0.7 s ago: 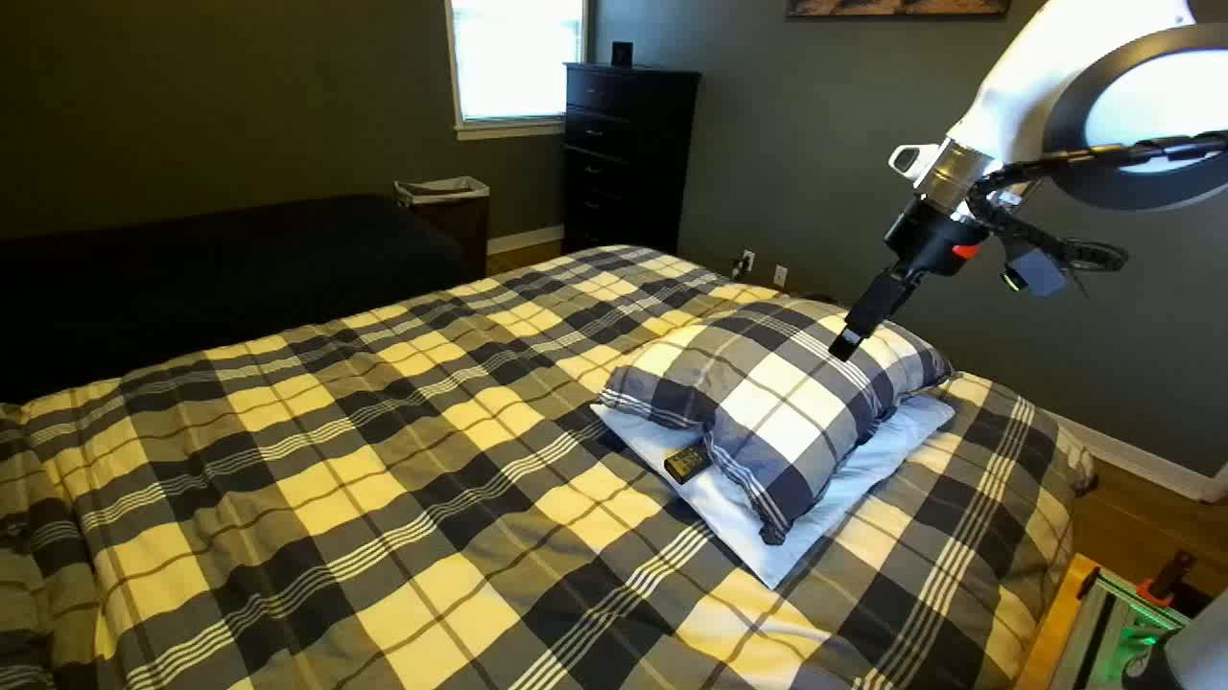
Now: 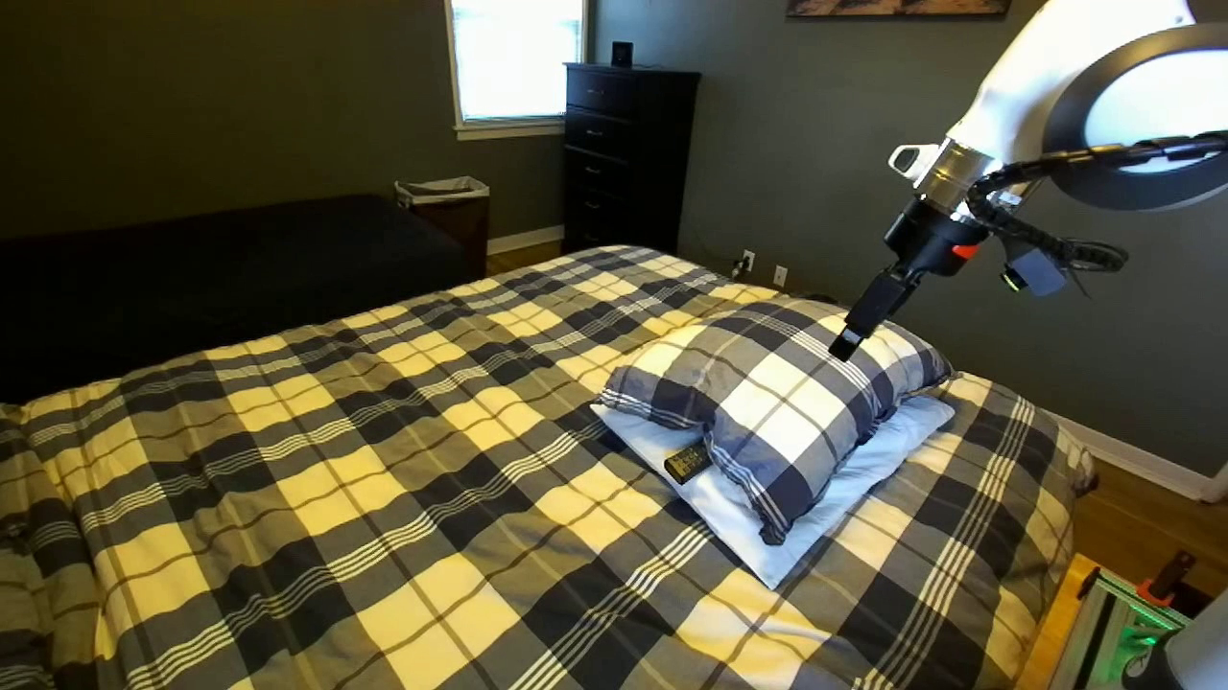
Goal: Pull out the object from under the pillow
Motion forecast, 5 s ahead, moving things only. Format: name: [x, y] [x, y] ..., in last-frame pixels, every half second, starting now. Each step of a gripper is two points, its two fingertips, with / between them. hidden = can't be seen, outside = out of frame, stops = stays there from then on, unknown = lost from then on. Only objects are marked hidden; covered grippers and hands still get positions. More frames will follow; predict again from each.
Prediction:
gripper: [859, 335]/[838, 357] [819, 371]/[810, 405] [730, 390]/[736, 435] [695, 398]/[718, 438] [687, 411]/[716, 450] [686, 414]/[717, 452] [668, 427]/[705, 462] [659, 436]/[693, 469] [656, 449]/[688, 480] [662, 453]/[696, 480] [674, 464]/[695, 480]

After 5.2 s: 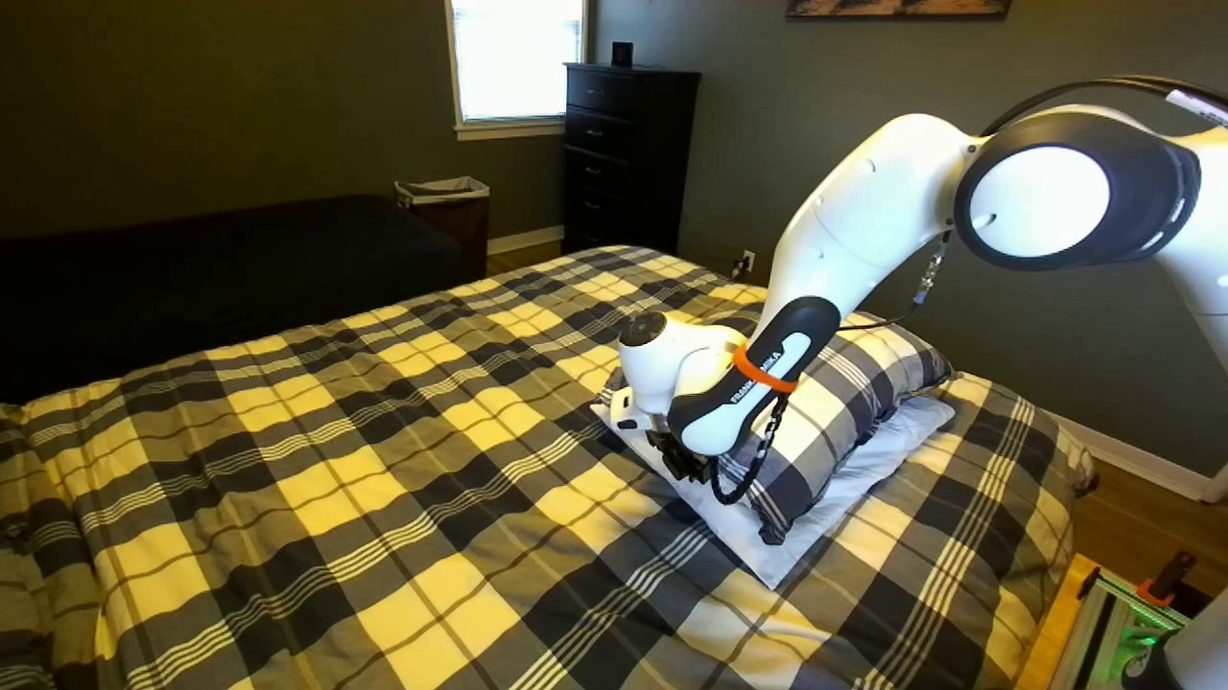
black remote control: [718, 445] [699, 459] [679, 473] [660, 493] [641, 513] [628, 534] [626, 551] stops
gripper: [677, 466]/[695, 479] [668, 479]/[673, 482] [651, 486]/[654, 489] [635, 494]/[637, 496] [617, 516]/[619, 518] [607, 540]/[609, 542] [600, 541]/[616, 556] [585, 514]/[617, 548] [593, 449]/[621, 486] [629, 385]/[651, 423] [681, 333]/[694, 369]

